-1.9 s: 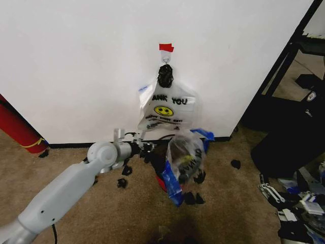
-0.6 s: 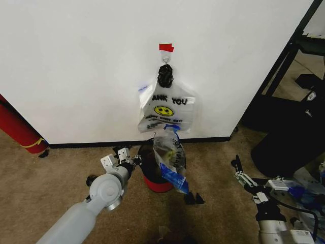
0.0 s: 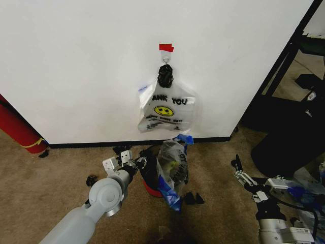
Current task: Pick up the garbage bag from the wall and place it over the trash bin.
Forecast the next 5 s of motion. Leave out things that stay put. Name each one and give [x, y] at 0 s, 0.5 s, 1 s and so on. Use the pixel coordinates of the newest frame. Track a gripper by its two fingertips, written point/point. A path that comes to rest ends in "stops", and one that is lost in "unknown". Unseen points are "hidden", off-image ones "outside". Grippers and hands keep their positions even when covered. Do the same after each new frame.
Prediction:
clear plastic bag with blue handles: [173, 170] [168, 168] [168, 168] [168, 168] [168, 168] [168, 168] [168, 168] [168, 168] [165, 167] stops
robot's left gripper: [141, 158]/[147, 156] [125, 154]/[140, 150] [101, 138]/[121, 137] [72, 134]/[98, 134] [64, 139]/[92, 138] [75, 142]/[102, 141] [79, 147]/[105, 146] [86, 150]/[111, 149] [91, 154]/[115, 153] stops
robot's right gripper: [265, 160]/[238, 157] [259, 159]/[233, 157] [242, 160]/[220, 157] [215, 162]/[197, 159] [196, 163]/[178, 159] [193, 167]/[175, 160] [189, 170]/[172, 161] [185, 173]/[168, 163] [181, 176]/[170, 170] [176, 171]/[174, 170] [177, 172]/[177, 172]

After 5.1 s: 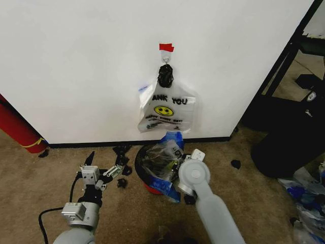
clear plastic bag with blue handles: [165, 165] [174, 170] [184, 175] [190, 177] [189, 176] [188, 175] [186, 172] [183, 172] [180, 172] [177, 169] [178, 167]
red trash bin with black rim: [159, 168] [168, 171] [176, 175] [182, 176] [182, 174] [181, 173] [179, 172] [178, 172] [178, 172] [179, 169] [179, 167]
robot's left gripper: [94, 153]/[118, 153] [111, 141]/[134, 146] [145, 142]/[165, 148] [175, 144]/[194, 150] [175, 143]/[190, 147] [181, 144]/[186, 145] [179, 139]/[179, 139] [167, 139]/[167, 139] [156, 138]/[156, 138] [144, 144]/[144, 144] [139, 138]/[142, 138]
robot's right gripper: [177, 172]/[177, 172] [195, 173]/[195, 173] [197, 179]/[197, 179] [203, 182]/[203, 182] [203, 180]/[203, 180] [202, 179]/[202, 179] [201, 179]/[201, 179] [201, 178]/[200, 178] [198, 177]/[198, 177] [200, 172]/[200, 172] [201, 172]/[200, 172]

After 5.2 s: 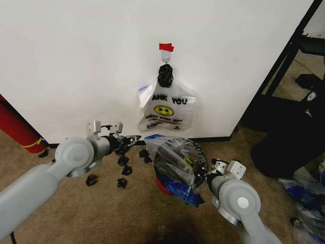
clear plastic bag with blue handles: [178, 166] [178, 156] [179, 145] [179, 145] [179, 145] [178, 146] [177, 147] [175, 148] [176, 147] [175, 150] [174, 152]
red trash bin with black rim: [180, 167] [180, 158] [179, 148] [179, 147] [179, 147] [180, 146] [180, 146] [178, 147] [179, 147] [178, 150] [176, 152]
robot's left gripper: [135, 136]/[141, 136] [140, 149]/[158, 150] [150, 161]/[169, 162] [156, 161]/[170, 162] [163, 160]/[166, 160] [162, 162]/[162, 162] [154, 165]/[154, 165] [151, 166]/[152, 166] [142, 168]/[150, 168] [140, 152]/[150, 154] [164, 148]/[164, 148]
robot's right gripper: [200, 171]/[200, 171] [201, 163]/[201, 163] [198, 157]/[198, 157] [198, 156]/[198, 156] [198, 155]/[198, 155] [200, 154]/[200, 154] [198, 155]/[198, 155] [197, 156]/[197, 156] [199, 155]/[199, 155] [199, 157]/[199, 157] [193, 159]/[193, 159]

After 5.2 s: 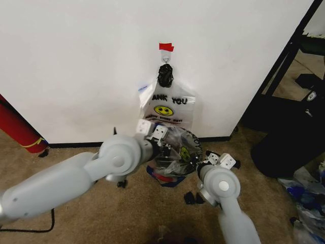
clear plastic bag with blue handles: [173, 154] [174, 153] [174, 153] [174, 154] [173, 154] [172, 156] [171, 157] [169, 156] stops
red trash bin with black rim: [176, 154] [176, 154] [177, 154] [176, 154] [175, 154] [173, 156] [173, 157] [171, 156] stops
robot's left gripper: [170, 146]/[171, 146] [182, 154]/[182, 154] [180, 156]/[180, 156] [174, 156]/[174, 156] [170, 156]/[170, 156] [176, 159]/[176, 159] [176, 160]/[176, 160] [172, 162]/[172, 162] [172, 162]/[172, 162] [175, 157]/[175, 157] [168, 156]/[168, 156]

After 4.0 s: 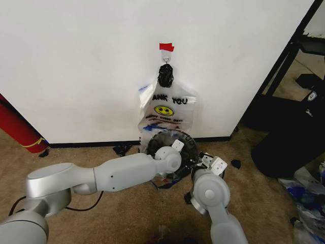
robot's left gripper: [172, 162]/[172, 162] [175, 157]/[175, 157] [168, 156]/[168, 156] [174, 160]/[174, 160] [174, 164]/[174, 164] [178, 155]/[181, 157] [156, 122]/[169, 127] [133, 123]/[150, 129] [133, 130]/[148, 135] [134, 137]/[148, 141] [131, 137]/[146, 141]

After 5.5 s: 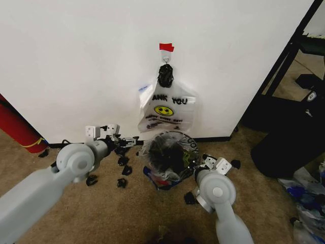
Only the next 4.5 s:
clear plastic bag with blue handles: [169, 159] [177, 158] [186, 156] [184, 157] [184, 158] [184, 158] [174, 162] [169, 165] [166, 167] [164, 169]
red trash bin with black rim: [173, 159] [181, 157] [189, 156] [188, 157] [187, 157] [187, 157] [178, 163] [173, 166] [170, 168] [167, 170]
robot's left gripper: [121, 136]/[138, 137] [128, 141]/[145, 141] [139, 161]/[156, 162] [142, 165]/[159, 166] [145, 171]/[161, 172] [144, 175]/[161, 178] [117, 157]/[136, 158] [69, 141]/[94, 139] [51, 157]/[77, 151] [57, 157]/[83, 151]
robot's right gripper: [192, 165]/[192, 165] [202, 164]/[202, 164] [209, 167]/[209, 167] [206, 168]/[206, 168] [204, 167]/[204, 167] [205, 168]/[205, 167] [203, 166]/[203, 166] [190, 171]/[190, 171] [186, 171]/[186, 171] [187, 171]/[187, 171]

